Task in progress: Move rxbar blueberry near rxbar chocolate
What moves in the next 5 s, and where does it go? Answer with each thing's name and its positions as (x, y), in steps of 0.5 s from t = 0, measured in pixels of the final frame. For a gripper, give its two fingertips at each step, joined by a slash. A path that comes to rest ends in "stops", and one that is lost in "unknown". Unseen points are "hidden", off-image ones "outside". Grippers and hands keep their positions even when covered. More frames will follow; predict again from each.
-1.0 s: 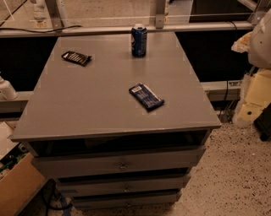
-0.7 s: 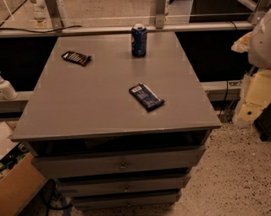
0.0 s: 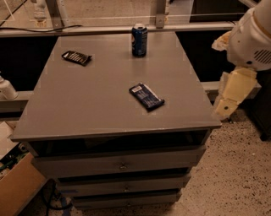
blue blueberry rxbar: (147, 97) (147, 97) (147, 97) (147, 97) (147, 97) (147, 97) (147, 97) (146, 97) (146, 95) (147, 90) (143, 85)
robot gripper: (218, 117)/(213, 46) (187, 115)/(187, 52) (160, 118)/(165, 62) (159, 116)/(164, 62) (156, 113)/(163, 63) (151, 111)/(160, 66) (147, 115)/(155, 74) (144, 114)/(150, 82) (144, 104)/(148, 87) (147, 97)/(150, 83) (143, 90)/(146, 78)

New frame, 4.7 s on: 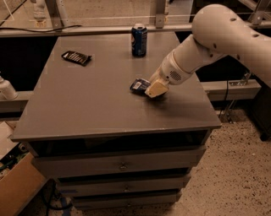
blue blueberry rxbar: (148, 89) (141, 83) (134, 78) (126, 72) (113, 65) (105, 62) (101, 62) (99, 62) stops
robot gripper: (148, 94)/(150, 82) (141, 89)/(143, 76) (133, 83)/(137, 71) (125, 77)/(128, 65) (112, 70)/(116, 59) (103, 67)/(106, 57) (98, 66)/(102, 56) (96, 66)/(100, 56) (95, 67)/(100, 56) (95, 68)/(102, 54) (96, 70)/(108, 50)

